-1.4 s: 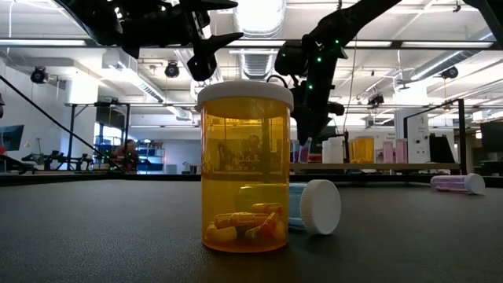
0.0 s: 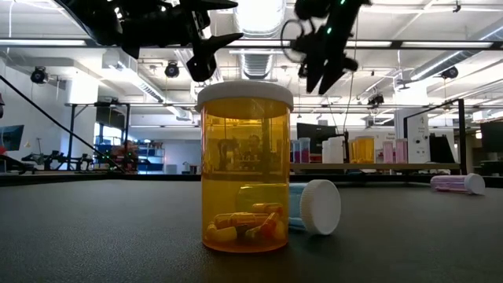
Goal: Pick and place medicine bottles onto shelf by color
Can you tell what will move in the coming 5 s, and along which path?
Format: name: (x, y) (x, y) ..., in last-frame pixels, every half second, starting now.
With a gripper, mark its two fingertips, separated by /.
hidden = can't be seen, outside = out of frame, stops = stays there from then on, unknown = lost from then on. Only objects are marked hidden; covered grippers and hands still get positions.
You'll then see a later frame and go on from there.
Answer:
pink pill bottle with white cap: (457, 184) (457, 184) (457, 184) (457, 184) (457, 184) (456, 184) (463, 184) (414, 132) (352, 67) (289, 2) hidden
robot's left gripper: (241, 35)/(237, 8) (242, 25)/outside (250, 13)/outside outside (248, 1)/outside (248, 2)/outside (249, 6)/outside (249, 8)/outside (250, 4)/outside (252, 3)/outside outside
robot's right gripper: (309, 93)/(320, 95) (370, 65)/(379, 70) (465, 97)/(454, 99) (493, 138)/(453, 137) (490, 160)/(449, 158) (484, 190)/(449, 186) (480, 193)/(457, 190) (456, 185)/(438, 181) (346, 101)/(341, 102) outside outside

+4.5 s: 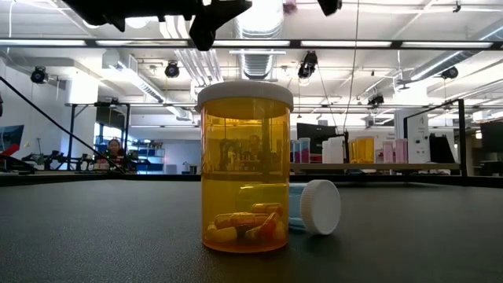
pink pill bottle with white cap: (289, 2) hidden hidden hidden hidden (245, 8) (247, 10) (255, 18) (259, 14) stops
robot's left gripper: (252, 3)/outside outside outside outside outside (245, 26)/(244, 14) (242, 20)/(241, 7) (251, 42)/(251, 29) (255, 32)/(254, 19) (256, 28)/(255, 16) (257, 29)/(255, 13)
robot's right gripper: outside outside outside outside outside outside/(295, 6) outside/(266, 21) outside/(256, 23) outside/(257, 23) (259, 1)/(258, 19) (259, 3)/(258, 16)

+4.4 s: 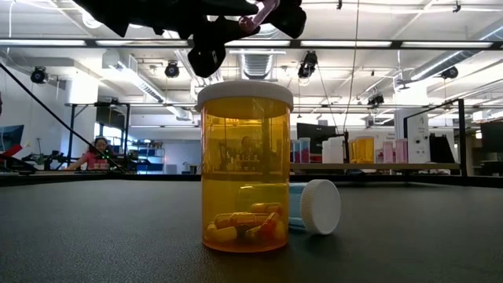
pink pill bottle with white cap: (261, 12) (261, 14) (271, 29) (305, 61) (366, 82) (400, 106) (420, 129) (420, 146) (414, 148) stops
robot's left gripper: (256, 28)/(255, 15) (256, 28)/(255, 15) (259, 35)/(258, 8) (257, 50)/(256, 23) (253, 58)/(251, 33) (245, 64)/(239, 40) (245, 73)/(242, 52) (243, 80)/(243, 62) stops
robot's right gripper: outside/(258, 20) (259, 2)/(258, 16) (268, 20)/(268, 31) (299, 51)/(301, 59) (367, 77)/(369, 79) (401, 106)/(405, 106) (419, 135)/(422, 134) (423, 143)/(425, 142) (417, 145)/(418, 145) (417, 146)/(417, 145) (421, 148)/(419, 147)

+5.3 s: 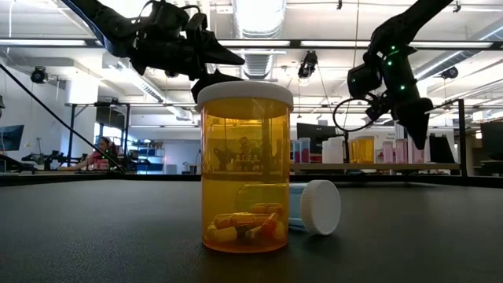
robot's left gripper: (242, 81)/(243, 64) (242, 82)/(243, 64) (242, 82)/(243, 64) (243, 78)/(243, 60) (236, 53)/(232, 28) (211, 26)/outside (203, 16)/outside outside outside (147, 27)/outside (147, 27)/outside
robot's right gripper: (421, 148)/(420, 148) (419, 149)/(418, 148) (414, 135)/(415, 133) (388, 108)/(394, 108) (335, 65)/(342, 75) (298, 25)/(303, 45) (314, 9)/(311, 39) outside/(304, 31) outside/(264, 40) (301, 14)/(245, 68) outside/(227, 52)

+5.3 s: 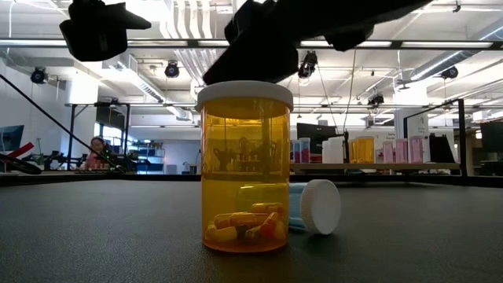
amber pill bottle with capsules: (245, 167) (245, 167) (248, 167) (278, 152) (314, 133) (350, 115) (369, 130) (375, 142) stops
robot's left gripper: (147, 27)/outside (148, 28)/outside (148, 28)/outside (148, 28)/outside (171, 35)/outside (193, 50)/(204, 25) (219, 51)/(231, 38) (212, 62)/(225, 52) stops
robot's right gripper: (277, 5)/(219, 62) (265, 34)/(213, 87) (253, 77)/(209, 118) (272, 70)/(235, 104) (304, 17)/(287, 38) (342, 90)/(345, 96) (356, 129)/(372, 132) (360, 135)/(378, 136) (370, 142)/(387, 140) (364, 139)/(380, 138) (363, 138)/(380, 137)

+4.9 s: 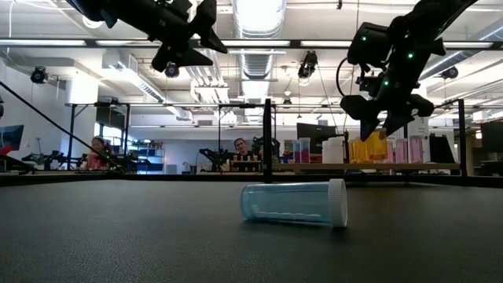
robot's left gripper: (212, 62)/(225, 52) (212, 62)/(225, 52) (212, 62)/(225, 52) (212, 62)/(225, 52) (212, 62)/(225, 52) (217, 62)/(228, 50) (233, 52)/(239, 33) (240, 24)/outside (243, 0)/outside outside outside
robot's right gripper: (363, 138)/(380, 137) (364, 142)/(380, 141) (363, 144)/(380, 142) (363, 144)/(380, 142) (362, 144)/(381, 142) (362, 115)/(384, 111) (336, 67)/(354, 72) (351, 40)/(356, 58) outside/(354, 41) (360, 62)/(342, 99) (358, 161)/(343, 169)

